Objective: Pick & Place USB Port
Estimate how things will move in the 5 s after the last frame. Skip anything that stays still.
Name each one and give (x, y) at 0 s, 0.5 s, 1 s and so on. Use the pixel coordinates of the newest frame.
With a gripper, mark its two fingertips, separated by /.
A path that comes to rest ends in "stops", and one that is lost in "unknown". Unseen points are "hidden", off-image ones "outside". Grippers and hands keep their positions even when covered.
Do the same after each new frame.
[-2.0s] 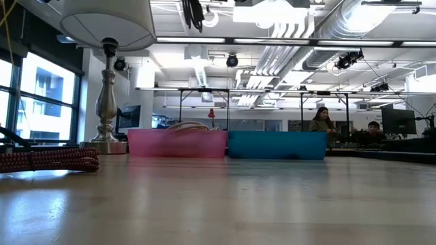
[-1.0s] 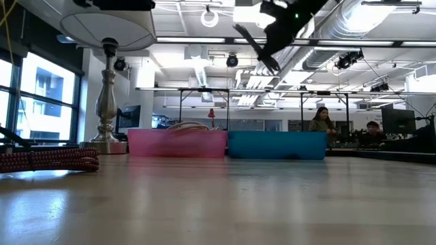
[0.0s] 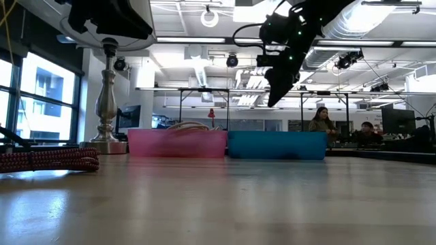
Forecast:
red-and-black braided USB cable: (44, 161) (44, 161) (44, 161) (44, 161) (44, 161) (44, 161) (45, 161) (69, 138) (131, 63) (178, 3) (186, 3)
robot's left gripper: (152, 31)/(148, 36) (114, 46)/(99, 42) (49, 95)/(25, 80) (43, 131)/(29, 119) (46, 141)/(34, 129) (49, 146)/(37, 137) (45, 169)/(29, 165) (70, 164)/(69, 164) (177, 35)/(176, 34) outside outside
robot's right gripper: (269, 107)/(271, 105) (265, 105)/(266, 105) (262, 101)/(261, 102) (264, 98)/(260, 98) (266, 96)/(261, 97) (266, 96)/(261, 97) (267, 99)/(262, 100) (278, 114)/(272, 116) (277, 106)/(266, 110) (248, 93)/(246, 82) (216, 33)/(220, 30)

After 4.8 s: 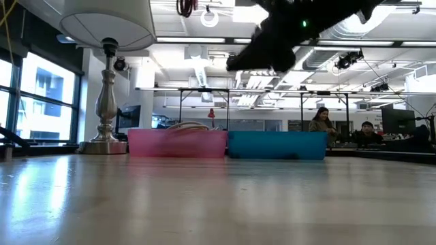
red-and-black braided USB cable: (187, 2) (186, 3) (191, 4) (197, 4) (197, 4) (196, 5) (190, 7) (195, 15) (224, 33) (258, 71) hidden
robot's right gripper: (229, 70)/(233, 63) outside outside outside outside outside outside outside (206, 37)/(207, 37) (253, 83)/(253, 82) (256, 91)/(259, 89)

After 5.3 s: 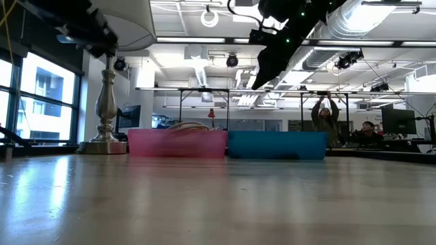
thin red USB cable: hidden hidden hidden hidden hidden hidden hidden hidden hidden (47, 36) (115, 12)
robot's left gripper: (106, 40)/(94, 27) (41, 68)/(29, 47) outside outside outside outside outside outside outside (86, 20)/(86, 20) outside
robot's right gripper: (253, 89)/(255, 87) (251, 87)/(252, 85) (255, 90)/(254, 89) (257, 90)/(255, 90) (257, 86)/(253, 86) (258, 85)/(253, 85) (258, 85)/(253, 85) (258, 85)/(254, 85) (258, 83)/(253, 84) (266, 87)/(260, 88) (288, 42)/(283, 45)

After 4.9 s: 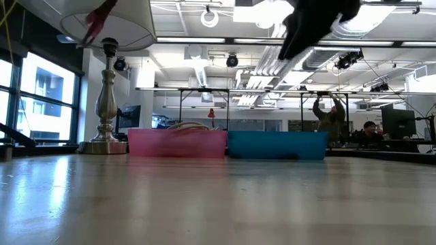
thin red USB cable: (102, 14) (168, 3) (207, 4) (221, 5) (221, 5) (221, 6) (221, 9) (224, 14) (239, 34) (262, 64) (276, 107)
robot's left gripper: outside outside outside outside outside outside outside outside (184, 2)/outside (175, 20)/(166, 19) (174, 25)/(164, 24)
robot's right gripper: (284, 63)/(278, 64) outside outside outside outside outside outside outside outside (254, 57)/(255, 57) (266, 84)/(266, 84)

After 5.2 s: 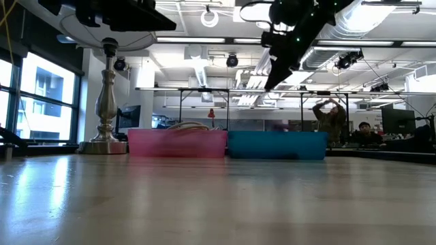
robot's left gripper: (174, 26)/(165, 25) (170, 45)/(163, 46) (155, 39)/(155, 39) (131, 28)/(131, 28) (124, 24)/(124, 24) (122, 20)/(122, 20) (119, 40)/(119, 40) (125, 52)/(125, 52) (117, 49)/(117, 49) (112, 45)/(112, 45) (112, 45)/(112, 45)
robot's right gripper: (265, 89)/(266, 89) (286, 91)/(288, 89) (351, 58)/(351, 58) (391, 17)/(390, 17) (390, 1)/(390, 1) (353, 17)/(353, 17) (347, 48)/(347, 48) (347, 57)/(347, 57) (352, 52)/(352, 52) (350, 54)/(350, 54) (349, 55)/(349, 55)

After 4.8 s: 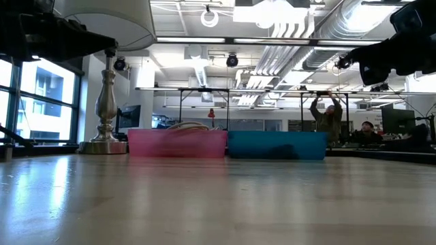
robot's left gripper: (113, 45)/(113, 45) (112, 45)/(112, 45) (112, 47)/(112, 47) (101, 40)/(101, 40) (69, 22)/(69, 22) (53, 1)/(53, 1) outside (59, 11)/(59, 11) (76, 30)/(76, 30) (97, 48)/(97, 48) (97, 47)/(97, 47)
robot's right gripper: (352, 53)/(352, 53) (348, 56)/(348, 56) stops

